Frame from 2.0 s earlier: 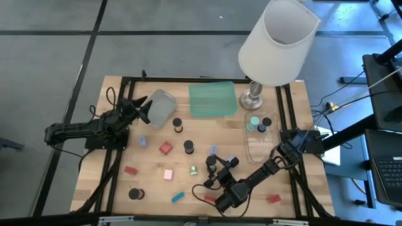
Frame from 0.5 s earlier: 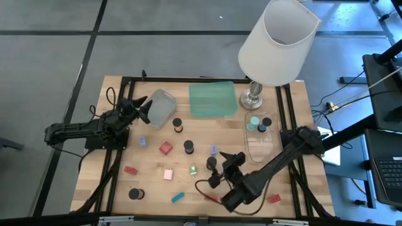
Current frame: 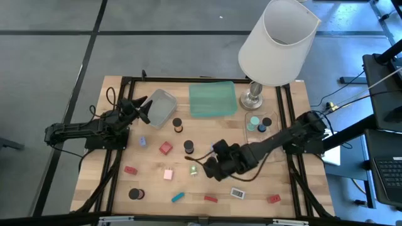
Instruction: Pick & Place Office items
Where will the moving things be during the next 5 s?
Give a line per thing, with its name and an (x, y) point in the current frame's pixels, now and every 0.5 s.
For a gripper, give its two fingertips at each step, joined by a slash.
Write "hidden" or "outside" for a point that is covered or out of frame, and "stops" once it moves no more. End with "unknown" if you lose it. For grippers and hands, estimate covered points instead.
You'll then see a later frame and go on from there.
robot's right gripper: (207, 162)/(218, 155) (206, 163)/(216, 156) (205, 165)/(215, 157) (206, 166)/(214, 159) (207, 166)/(214, 160) (232, 151)/(240, 144) (259, 140)/(268, 136) (264, 138)/(273, 137) (262, 136)/(271, 134) (264, 135)/(276, 133) (245, 132)/(255, 129)

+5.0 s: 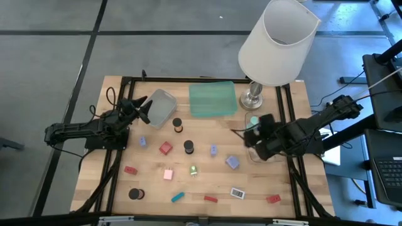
robot's right gripper: (245, 132)/(255, 129) (214, 142)/(224, 139) (209, 142)/(219, 141) (208, 148)/(218, 147) (209, 149)/(217, 148) (209, 146)/(214, 145) (215, 119)/(220, 117) (222, 95)/(227, 93) (221, 98)/(225, 97) (220, 101)/(225, 100) (220, 102)/(225, 101)

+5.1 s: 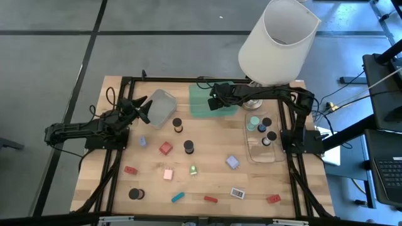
robot's right gripper: (220, 102)/(225, 100) (217, 98)/(224, 96) (221, 124)/(228, 119) (226, 150)/(231, 144) (226, 161)/(233, 151) (227, 165)/(235, 154) (227, 165)/(234, 155) (227, 162)/(232, 155) (213, 128)/(217, 119) (207, 91)/(213, 86) (206, 96)/(211, 90)

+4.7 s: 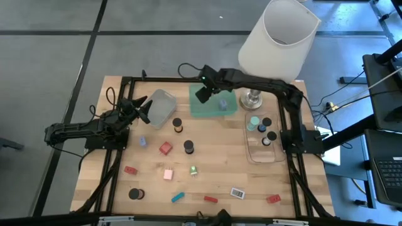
robot's right gripper: (205, 91)/(211, 86) (208, 96)/(213, 90) (210, 99)/(214, 92) (212, 97)/(219, 88) (213, 117)/(219, 106) (216, 161)/(222, 147) (221, 179)/(230, 167) (216, 198)/(219, 183) (235, 202)/(240, 188) (262, 210)/(263, 194) (273, 207)/(272, 192)

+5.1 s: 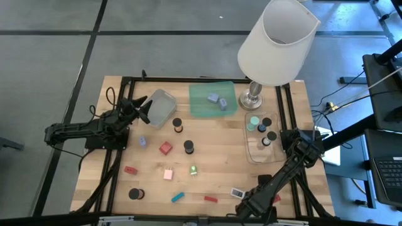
red charger: (274, 199) (274, 199) (274, 200) hidden (210, 109) hidden hidden hidden hidden hidden (206, 107)
robot's right gripper: (275, 206)/(273, 191) (273, 204)/(272, 194) (272, 203)/(272, 197) (227, 166)/(228, 160) (211, 111)/(214, 107) (211, 100)/(214, 96) (200, 104)/(203, 100) (202, 109)/(206, 105) (203, 108)/(208, 102) (201, 114)/(207, 104) (220, 174)/(225, 162)

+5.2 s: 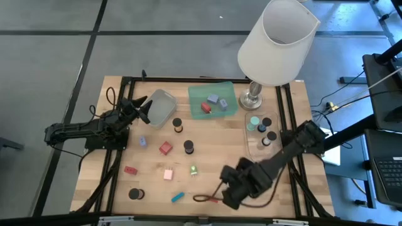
small white box with gray label: hidden hidden hidden hidden hidden hidden hidden hidden (191, 148) (190, 127) (179, 124)
robot's left gripper: (148, 97)/(152, 100) (148, 97)/(152, 100) (148, 97)/(152, 100) (148, 97)/(152, 100) (148, 97)/(152, 100) (148, 97)/(152, 100) (148, 97)/(152, 100) (157, 111)/(156, 117) (153, 123)/(150, 132) (163, 117)/(163, 123) (168, 116)/(169, 122)
robot's right gripper: (228, 189)/(233, 177) (238, 198)/(243, 187) (238, 196)/(242, 186) (237, 196)/(242, 185) (232, 198)/(237, 187) (235, 197)/(237, 188) (235, 194)/(236, 188) (220, 171)/(223, 164) (186, 150)/(188, 142) (188, 130)/(189, 123) (174, 127)/(176, 119)

